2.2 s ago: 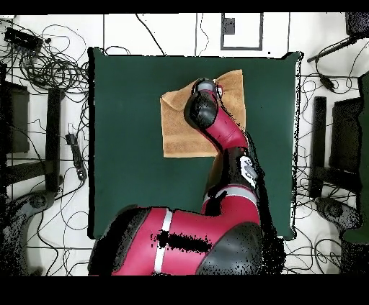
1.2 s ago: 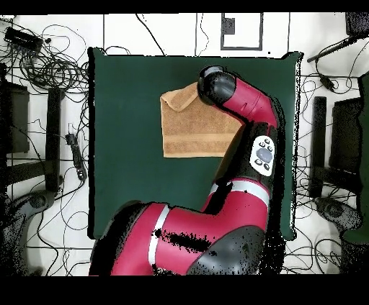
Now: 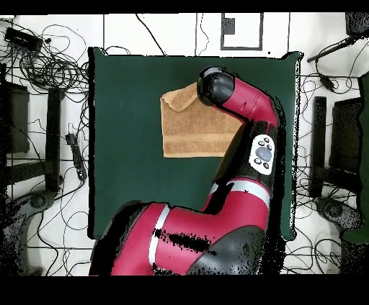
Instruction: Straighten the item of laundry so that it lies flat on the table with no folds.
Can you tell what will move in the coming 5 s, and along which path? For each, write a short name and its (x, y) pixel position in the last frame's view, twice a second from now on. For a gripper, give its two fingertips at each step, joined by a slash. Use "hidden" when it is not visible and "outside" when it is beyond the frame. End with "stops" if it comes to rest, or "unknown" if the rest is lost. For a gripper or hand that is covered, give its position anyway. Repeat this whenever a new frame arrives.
gripper: (215, 90)/(215, 90) (215, 90)/(215, 90) (216, 90)/(215, 90) (221, 88)/(210, 92) (221, 88)/(210, 92) (221, 88)/(210, 92) (225, 90)/(214, 95) (229, 93)/(218, 98) (229, 89)/(217, 94) (229, 88)/(218, 93) (230, 84)/(219, 90)

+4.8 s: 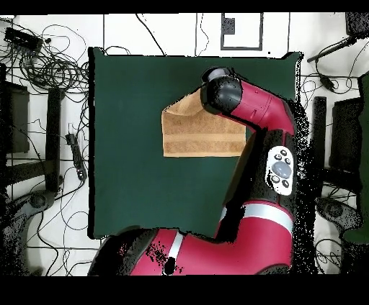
gripper: (230, 85)/(218, 91) (230, 82)/(221, 90) (234, 74)/(233, 86) (222, 74)/(228, 83) (223, 67)/(229, 76) (251, 83)/(258, 91) (266, 95)/(274, 103) (287, 112)/(294, 121) (291, 132)/(297, 140) (283, 132)/(290, 140) (274, 126)/(281, 134)

